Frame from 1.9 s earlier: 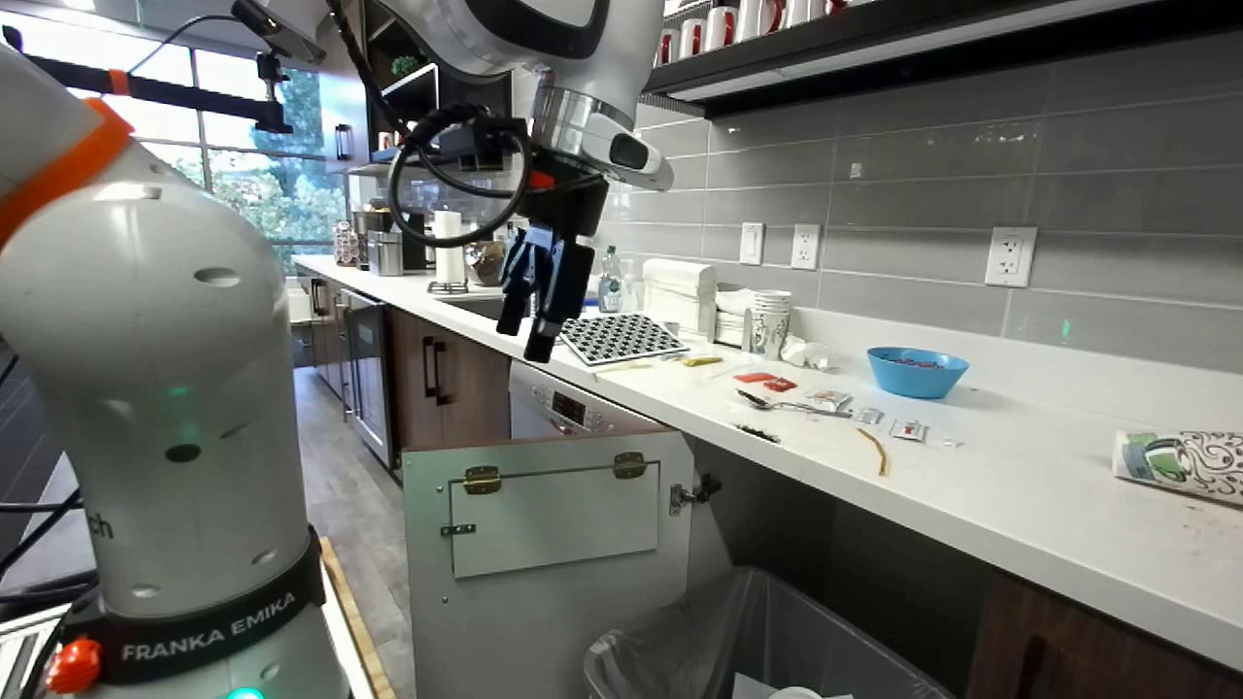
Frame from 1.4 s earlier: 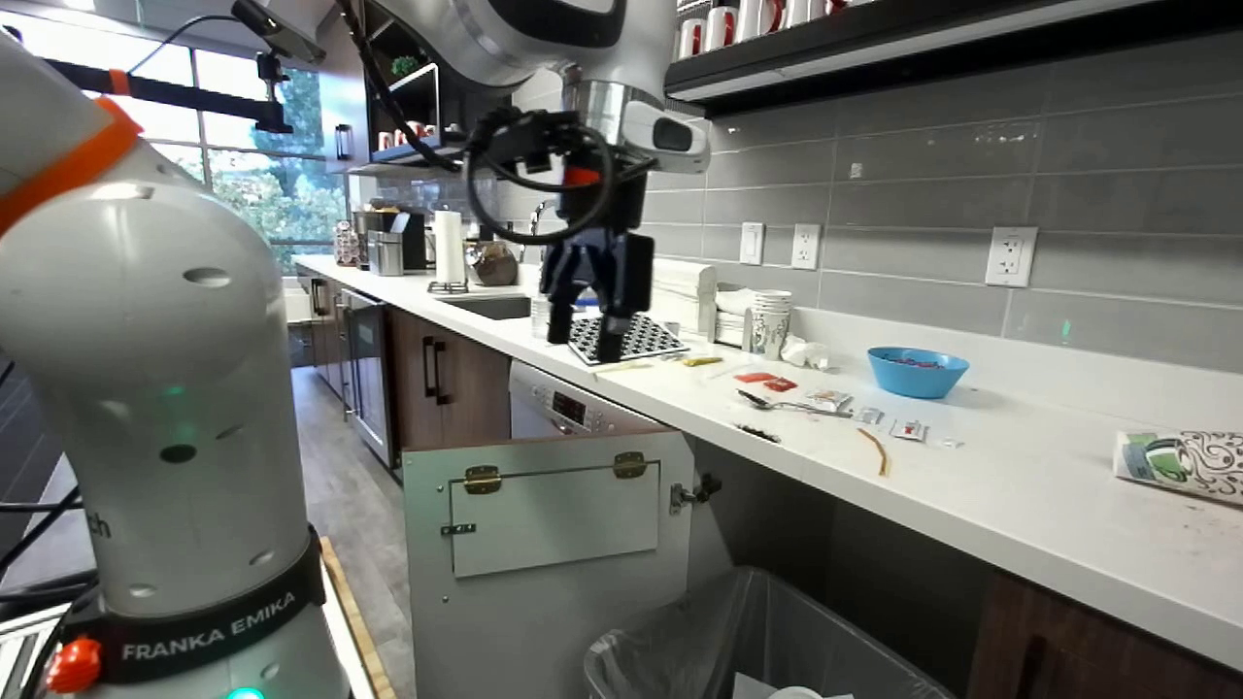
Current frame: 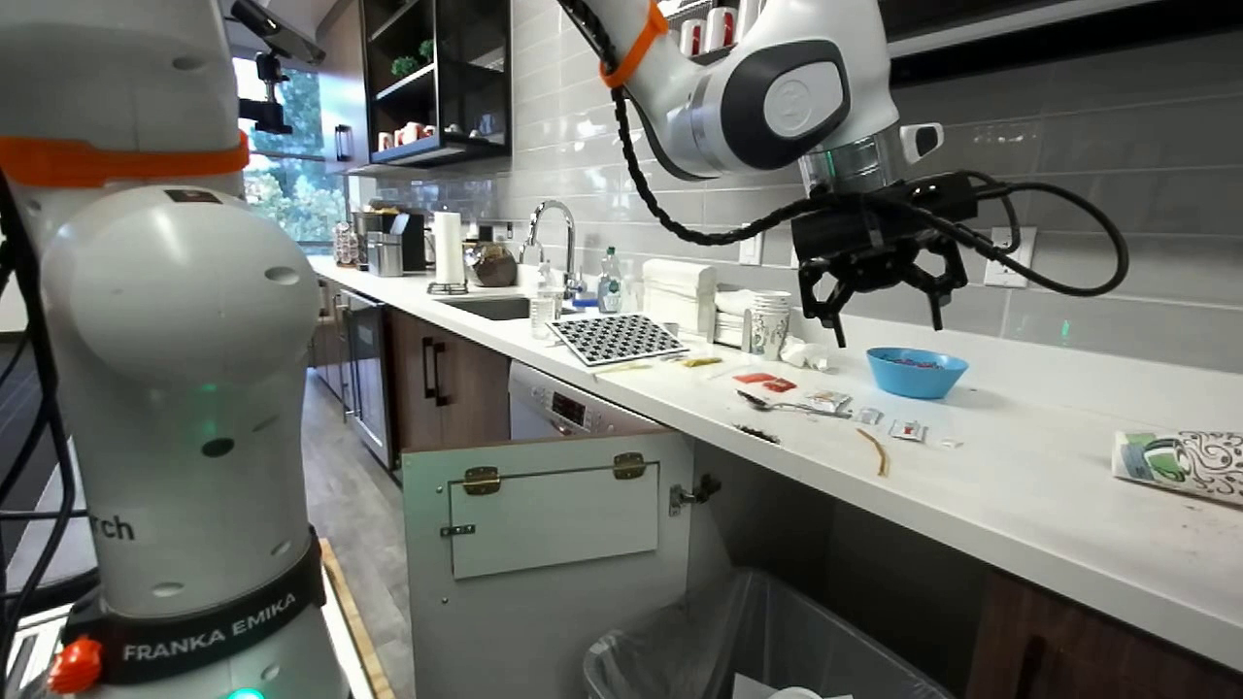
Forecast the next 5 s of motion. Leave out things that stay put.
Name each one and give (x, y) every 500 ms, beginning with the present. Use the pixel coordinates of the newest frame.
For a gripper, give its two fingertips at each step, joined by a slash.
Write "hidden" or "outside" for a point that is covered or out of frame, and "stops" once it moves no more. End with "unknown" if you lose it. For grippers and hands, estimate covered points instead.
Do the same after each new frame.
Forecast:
thin tan strip: (878, 450) (878, 450) (878, 450) (878, 450) (878, 450) (878, 450) (878, 450) (878, 450) (878, 450) (857, 431) (816, 405)
gripper: (932, 326)/(846, 343) (871, 354)/(794, 360) (845, 368)/(779, 374) (869, 392)/(803, 395) (895, 418)/(828, 420) (890, 432)/(836, 434) (887, 442)/(857, 443) (883, 449)/(876, 450) (879, 449)/(877, 449) (857, 428)/(856, 428) (815, 398)/(814, 398)

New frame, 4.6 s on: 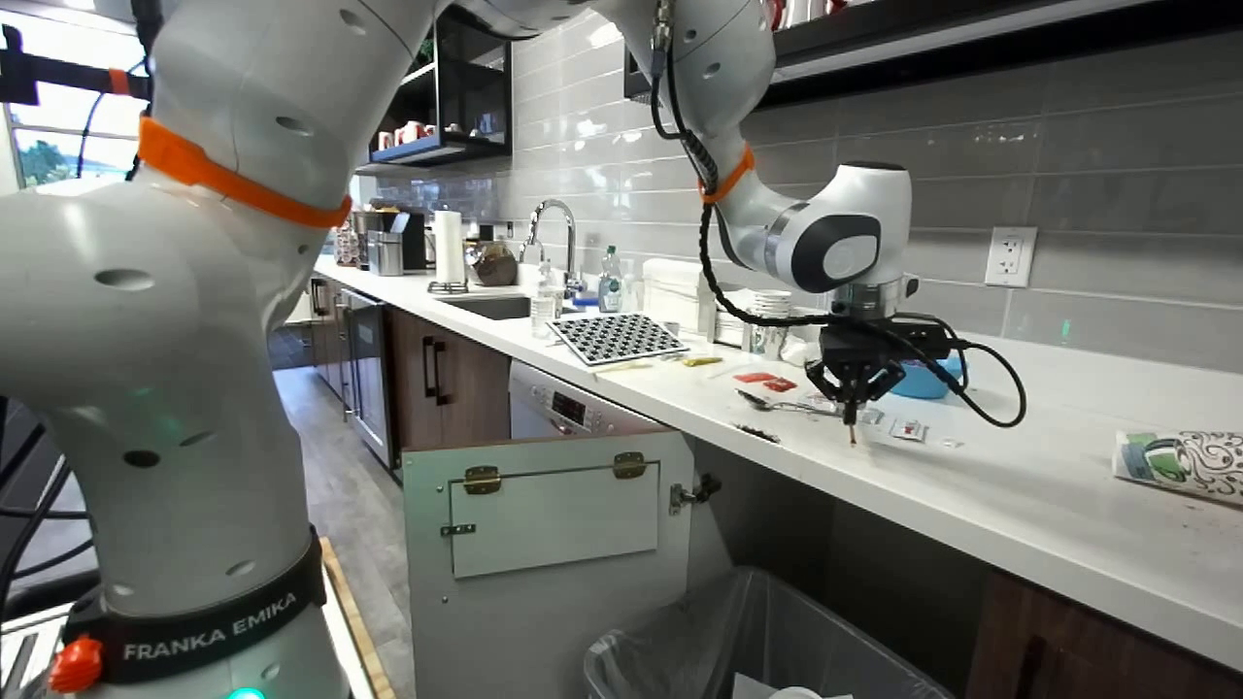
thin tan strip: (851, 425) (807, 400) (785, 396) (765, 394) (759, 396) (760, 397) (765, 400) stops
gripper: (850, 422)/(848, 422) (808, 394)/(806, 394) (772, 381)/(771, 381) (769, 387)/(767, 387) (762, 390)/(760, 390) (762, 389)/(760, 389) (767, 395)/(766, 394) (770, 398)/(769, 398) (783, 394)/(762, 394) (805, 385)/(756, 386) (806, 384)/(754, 385)

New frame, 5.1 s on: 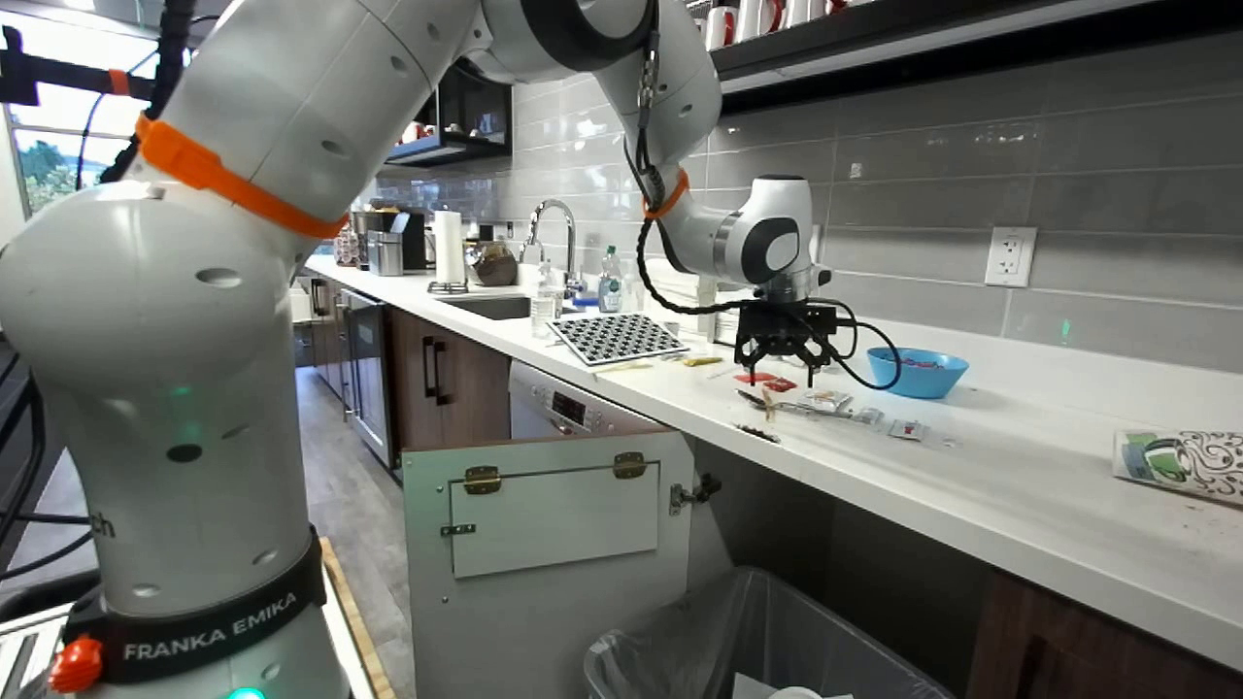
gripper: (807, 383)/(756, 383) (809, 371)/(761, 366) (816, 372)/(768, 366) (811, 374)/(775, 364) (808, 377)/(779, 365) (815, 385)/(792, 370) (807, 404)/(791, 387) (804, 413)/(795, 398) stops

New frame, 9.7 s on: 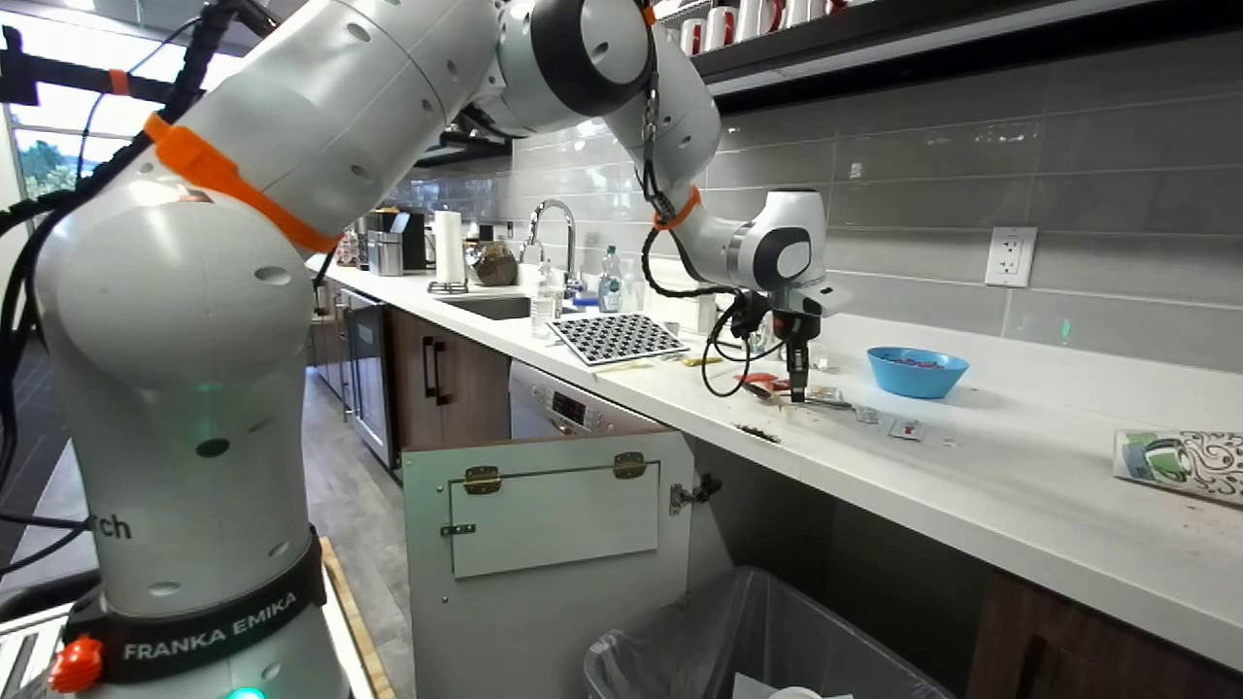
thin tan strip: (779, 398) (776, 397) (772, 396) (771, 395) (770, 394) (769, 392) (767, 389) (765, 388) (763, 392) (754, 392) (745, 390)
metal spoon: (792, 398) (789, 396) (786, 395) (784, 392) (783, 389) (782, 386) (780, 383) (779, 382) (778, 389) (769, 390) (761, 387)
gripper: (798, 400)/(798, 397) (799, 395)/(798, 392) (794, 395)/(793, 392) (789, 392)/(788, 389) (795, 389)/(793, 386) (788, 388)/(787, 385) (782, 384)/(780, 381) (786, 385)/(784, 381) (785, 392)/(783, 389) (774, 393)/(772, 390) (765, 390)/(764, 387)

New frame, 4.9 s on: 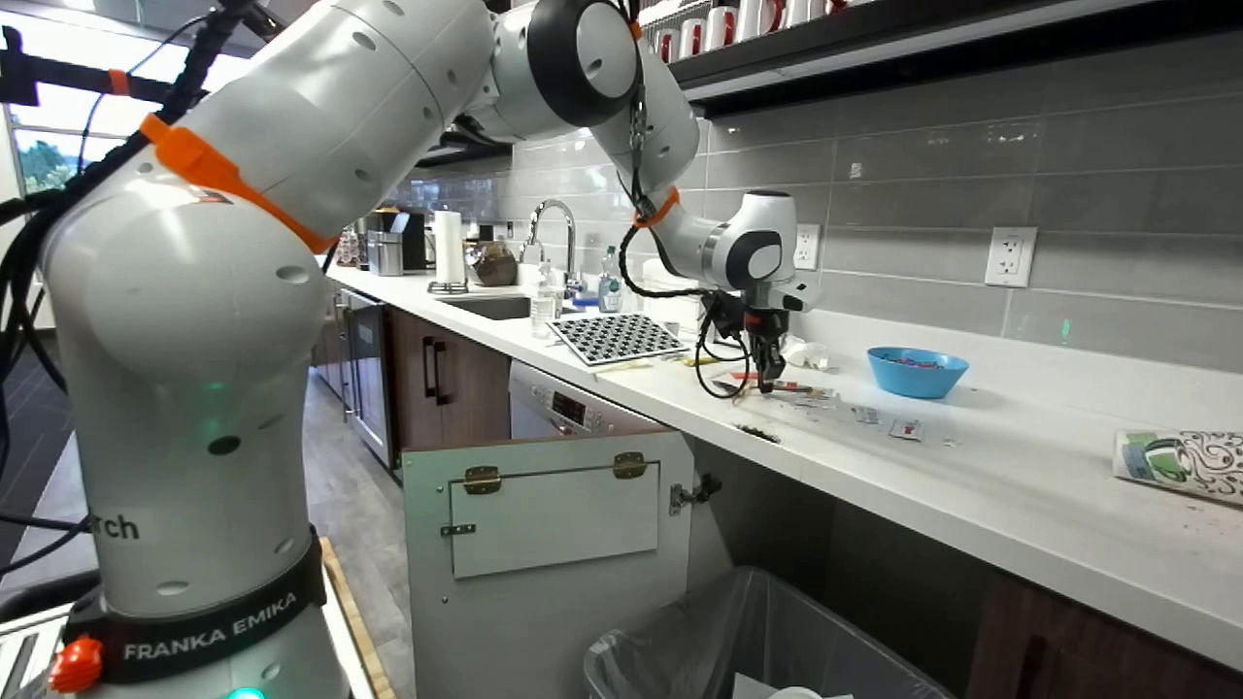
gripper: (767, 391)/(765, 388) (763, 384)/(761, 381) (764, 382)/(762, 380) (770, 388)/(761, 379) (774, 380)/(753, 358) (763, 378)/(735, 356) (754, 380)/(721, 362) (744, 371)/(703, 365) (753, 363)/(710, 362) (756, 370)/(724, 371) (758, 377)/(730, 378)

